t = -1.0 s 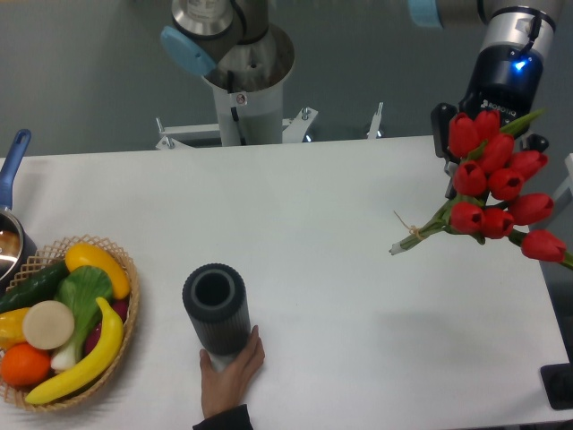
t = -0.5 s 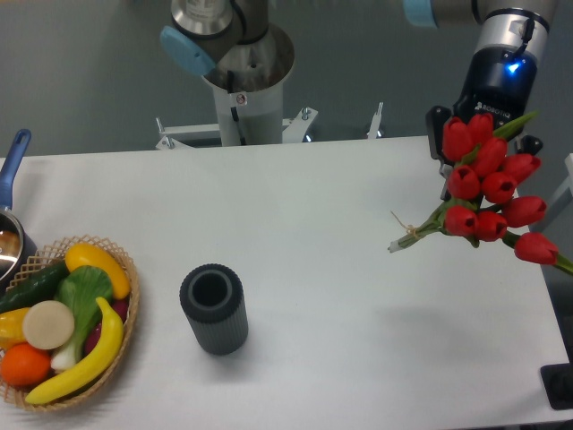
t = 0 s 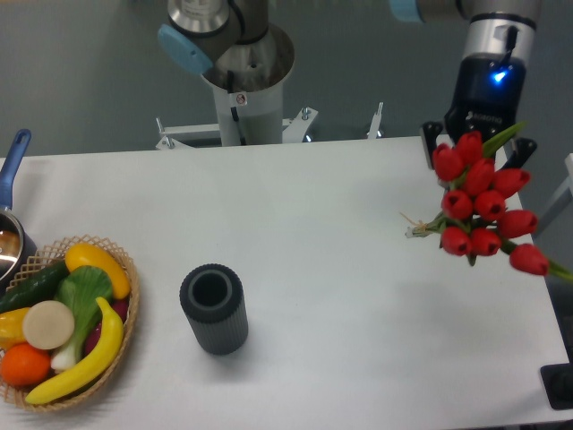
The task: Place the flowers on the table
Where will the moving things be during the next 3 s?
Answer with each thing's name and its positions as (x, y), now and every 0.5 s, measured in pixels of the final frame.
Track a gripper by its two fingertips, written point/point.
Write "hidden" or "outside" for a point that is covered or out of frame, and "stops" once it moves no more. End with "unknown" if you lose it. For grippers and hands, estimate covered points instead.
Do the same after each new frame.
red tulip bouquet: (479, 209) (444, 247) (416, 275) (393, 294) (373, 306) stops
gripper: (478, 208)/(449, 203) (443, 247)/(417, 244) (424, 265)/(401, 261) (402, 290)/(382, 284) (408, 302)/(362, 286) (446, 285)/(392, 274) (473, 225)/(419, 206)

